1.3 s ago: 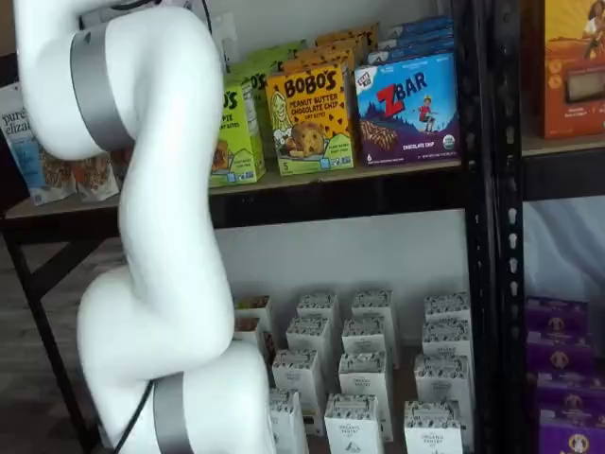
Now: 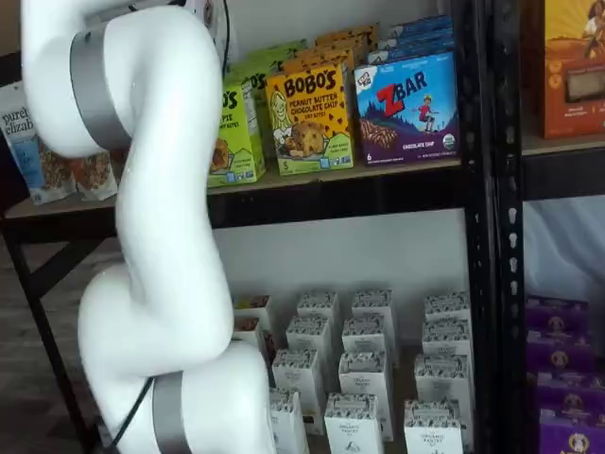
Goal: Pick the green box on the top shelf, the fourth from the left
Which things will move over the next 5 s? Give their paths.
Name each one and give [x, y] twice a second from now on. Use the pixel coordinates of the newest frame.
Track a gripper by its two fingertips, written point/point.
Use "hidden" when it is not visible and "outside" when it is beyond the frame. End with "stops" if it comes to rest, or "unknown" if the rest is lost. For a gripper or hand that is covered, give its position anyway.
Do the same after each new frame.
white gripper with black fingers: [193, 87]/[203, 89] [204, 93]/[214, 93] [211, 101]/[220, 99] [215, 109]/[223, 106] [216, 114]/[225, 110] [216, 116]/[224, 112] [216, 116]/[223, 112] [216, 115]/[222, 112] [216, 114]/[221, 110] [216, 112]/[221, 108] [216, 108]/[220, 104]

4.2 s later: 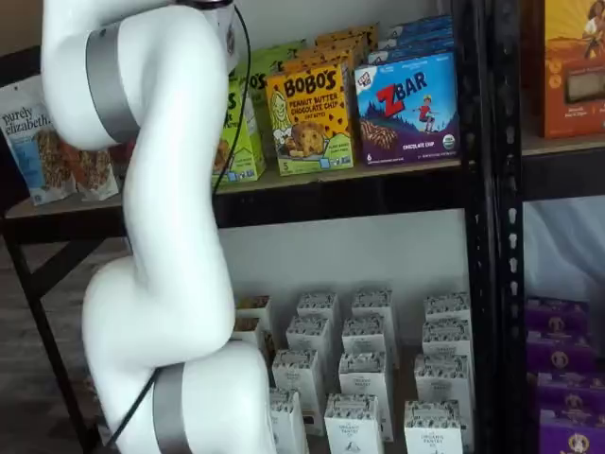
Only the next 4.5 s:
green Bobo's apple pie box: [226, 132] [227, 131] [228, 131] [228, 133] [229, 136] [230, 143] [231, 154] [230, 161] [231, 166] [232, 169]
white gripper with black fingers: [216, 113]/[221, 110] [216, 110]/[221, 106] [216, 107]/[220, 103] [215, 108]/[220, 104] [215, 109]/[219, 104] [216, 116]/[221, 111] [216, 130]/[221, 123] [216, 137]/[221, 131] [218, 143]/[222, 135] [218, 147]/[223, 139]

